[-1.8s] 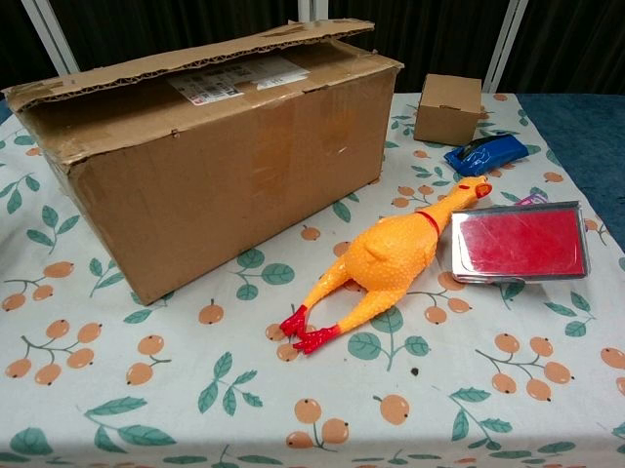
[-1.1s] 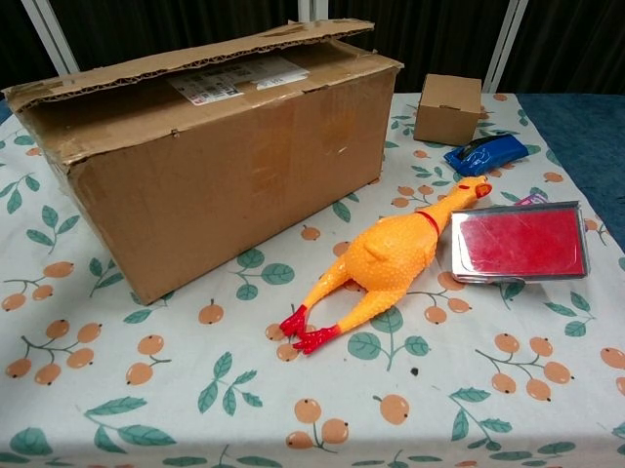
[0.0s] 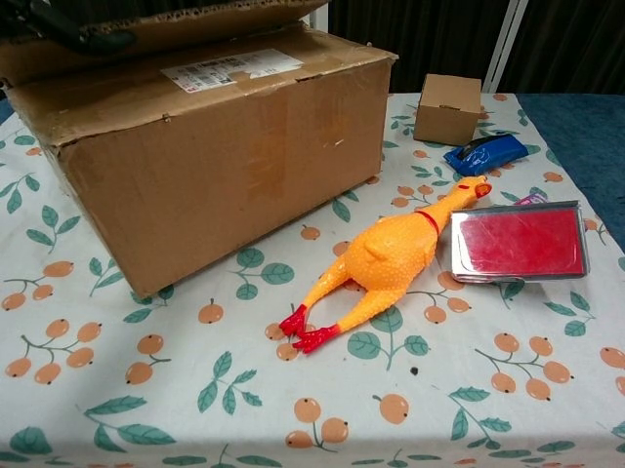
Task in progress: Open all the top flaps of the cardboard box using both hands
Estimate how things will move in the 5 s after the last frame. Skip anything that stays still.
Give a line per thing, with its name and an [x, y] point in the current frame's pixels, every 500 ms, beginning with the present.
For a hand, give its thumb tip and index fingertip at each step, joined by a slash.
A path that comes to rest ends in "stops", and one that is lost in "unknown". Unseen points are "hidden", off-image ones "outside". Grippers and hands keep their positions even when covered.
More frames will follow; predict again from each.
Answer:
large cardboard box: [201, 131] [201, 131] [211, 146] [213, 150] [213, 150] [213, 150] [212, 148] [203, 131] [207, 129] [222, 159] [230, 177]

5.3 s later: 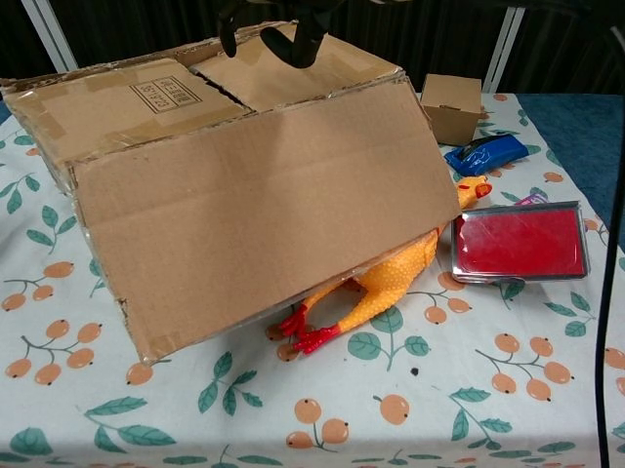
large cardboard box: [230, 177] [230, 177] [236, 175] [246, 169] [249, 166] [250, 164] [250, 165] [247, 169] stops
left robot hand: outside outside outside outside outside outside outside outside [170, 57]/[220, 0] [198, 103]/[239, 58] [217, 79]/[236, 78]
right robot hand: [265, 33]/[230, 54] [246, 66]/[223, 85] [247, 72]/[225, 87] [258, 65]/[236, 80] outside outside outside outside outside outside outside

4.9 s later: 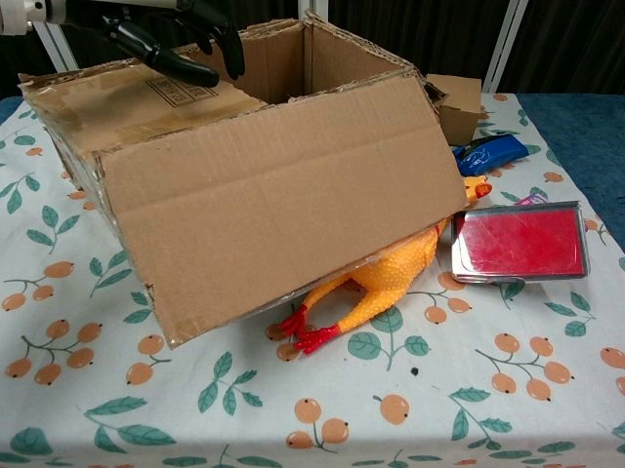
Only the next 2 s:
large cardboard box: [247, 169] [243, 169] [226, 171] [224, 178] [223, 182]
left robot hand: [215, 80]/[236, 76] [228, 76]/[233, 86] [180, 13]/[201, 19] outside outside

